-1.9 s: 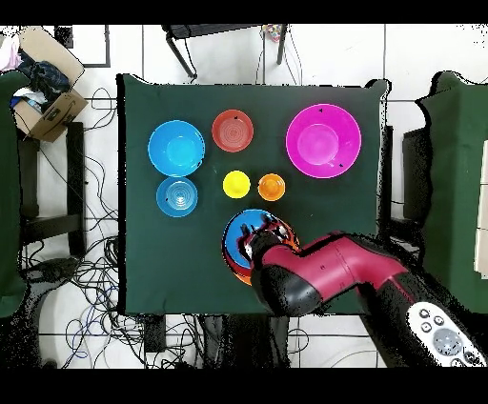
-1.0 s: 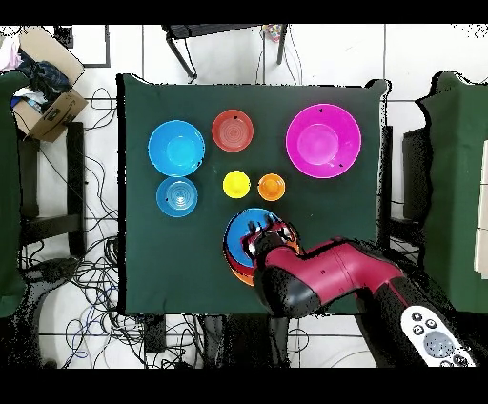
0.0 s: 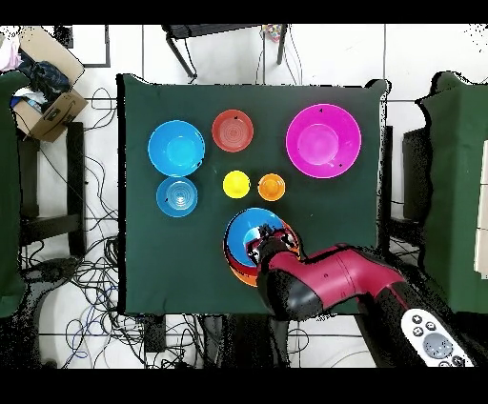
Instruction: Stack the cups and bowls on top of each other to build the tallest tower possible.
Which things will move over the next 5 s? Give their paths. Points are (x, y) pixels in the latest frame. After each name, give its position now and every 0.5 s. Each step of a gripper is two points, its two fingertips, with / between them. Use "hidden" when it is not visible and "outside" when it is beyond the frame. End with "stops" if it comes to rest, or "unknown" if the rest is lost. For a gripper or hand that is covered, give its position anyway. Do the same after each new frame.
blue bowl: (257, 238) (257, 239) (257, 238) (258, 237) (259, 237) (264, 239) (270, 246) (268, 251) (261, 258) stops
large red bowl: (257, 242) (257, 243) (257, 242) (258, 242) (259, 242) (263, 244) (268, 250) (267, 254) (262, 259) stops
gripper: (264, 226)/(264, 226) (262, 235)/(262, 235) (262, 247)/(262, 247) (264, 253)/(264, 253) (264, 254)/(264, 254) (265, 259)/(265, 259) (268, 268)/(268, 268) (270, 270)/(270, 270) stops

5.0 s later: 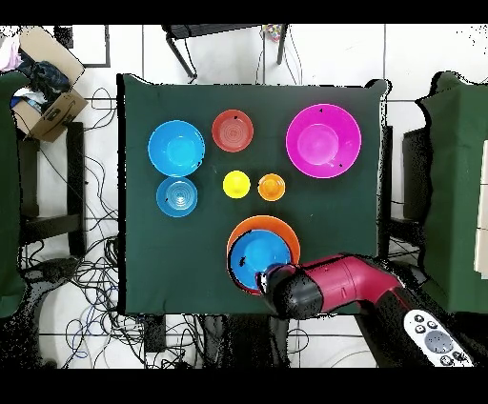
gripper: (273, 271)/(273, 271) (274, 264)/(274, 264) (276, 254)/(276, 254) (297, 244)/(297, 244) (338, 227)/(338, 227) (336, 206)/(336, 206) (309, 196)/(322, 187) (311, 187)/(322, 176) (323, 179)/(330, 165) (321, 177)/(324, 162) (322, 166)/(325, 150)

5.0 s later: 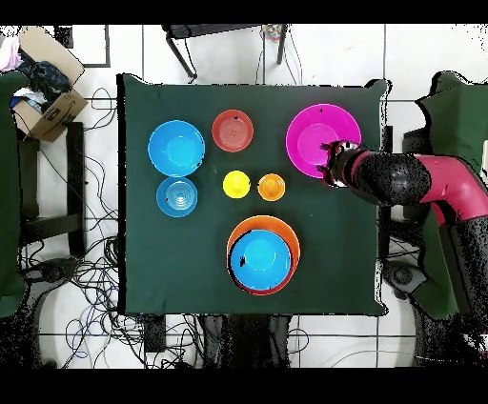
gripper: (322, 165)/(325, 149) (323, 158)/(327, 142) (324, 152)/(328, 136) (320, 151)/(325, 135) (317, 152)/(321, 137) (316, 155)/(320, 140) (316, 156)/(319, 141) (318, 161)/(322, 146) (321, 169)/(324, 155) (323, 175)/(327, 161) (328, 177)/(332, 163)

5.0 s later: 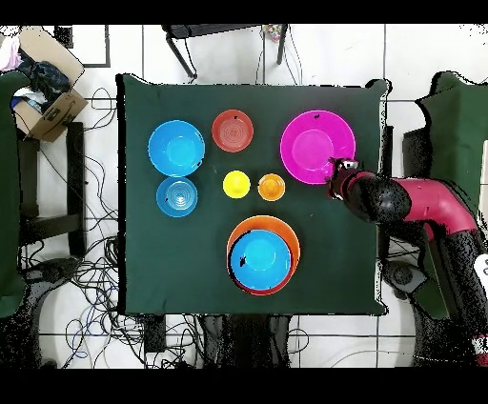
gripper: (328, 177)/(331, 163) (335, 180)/(338, 166) (336, 182)/(338, 168) (331, 185)/(333, 171) (328, 188)/(330, 174) (328, 188)/(330, 174) (326, 185)/(328, 171) (320, 187)/(321, 173) (320, 184)/(322, 170) (316, 182)/(318, 169) (311, 179)/(312, 175)

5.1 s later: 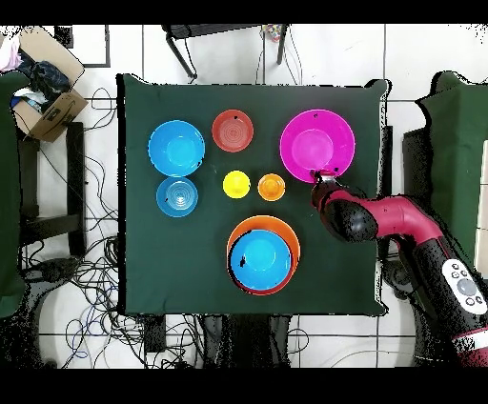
large magenta bowl: (317, 146) (317, 145) (328, 153) (344, 170) (373, 181) (395, 186) (391, 190) (354, 196) (332, 213) (328, 232) (316, 239)
gripper: (311, 179)/(312, 175) (312, 174)/(312, 174) (313, 179)/(313, 179) (332, 201)/(332, 201) (356, 213)/(356, 213) (371, 216)/(371, 216) (367, 218)/(367, 218) (330, 220)/(330, 220) (303, 234)/(303, 234) (300, 250)/(300, 250) (287, 259)/(287, 259)

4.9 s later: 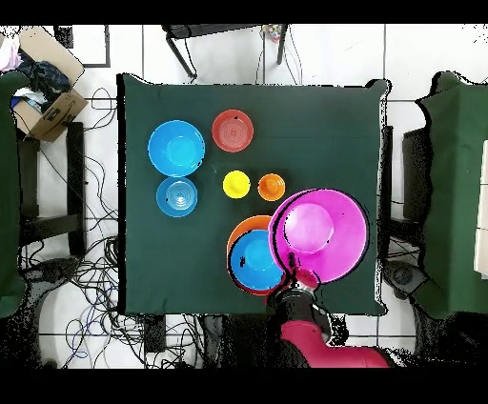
large magenta bowl: (319, 236) (305, 248) (295, 258) (287, 269) (280, 277) (279, 278) (280, 275) (276, 273) (271, 274) stops
gripper: (289, 258)/(289, 258) (277, 266)/(277, 266) (265, 277)/(265, 277) (259, 288)/(259, 288) (255, 296)/(255, 296) (255, 298)/(255, 298) (256, 293)/(256, 293) (251, 290)/(251, 290) (246, 290)/(246, 290) stops

